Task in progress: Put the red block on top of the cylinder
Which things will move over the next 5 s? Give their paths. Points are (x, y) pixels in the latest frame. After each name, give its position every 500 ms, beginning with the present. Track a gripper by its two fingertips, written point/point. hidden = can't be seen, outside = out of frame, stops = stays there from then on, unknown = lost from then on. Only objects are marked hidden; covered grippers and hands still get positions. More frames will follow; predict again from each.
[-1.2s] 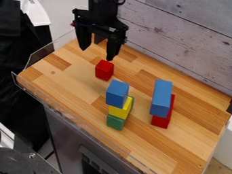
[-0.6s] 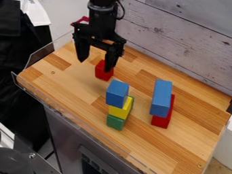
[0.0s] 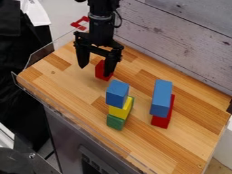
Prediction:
red cube: (104, 70) (104, 70) (101, 60) (119, 48) (142, 48) (152, 67) (164, 81) (164, 86) (163, 89) stops
black robot gripper: (82, 68)/(106, 77) (87, 71)/(108, 78) (86, 62)/(104, 68) (103, 51)/(121, 59) (124, 52)/(145, 62) (134, 70)/(155, 80) (146, 84)/(167, 94) (147, 89)/(168, 99) (142, 84)/(171, 98) (128, 58)/(161, 71) (110, 38)/(141, 48)

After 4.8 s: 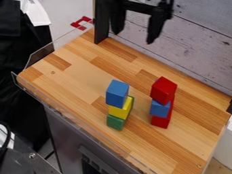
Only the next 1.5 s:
black robot gripper: (116, 34)/(149, 44) (103, 42)/(133, 53) (101, 44)/(131, 55) (101, 44)/(131, 55)

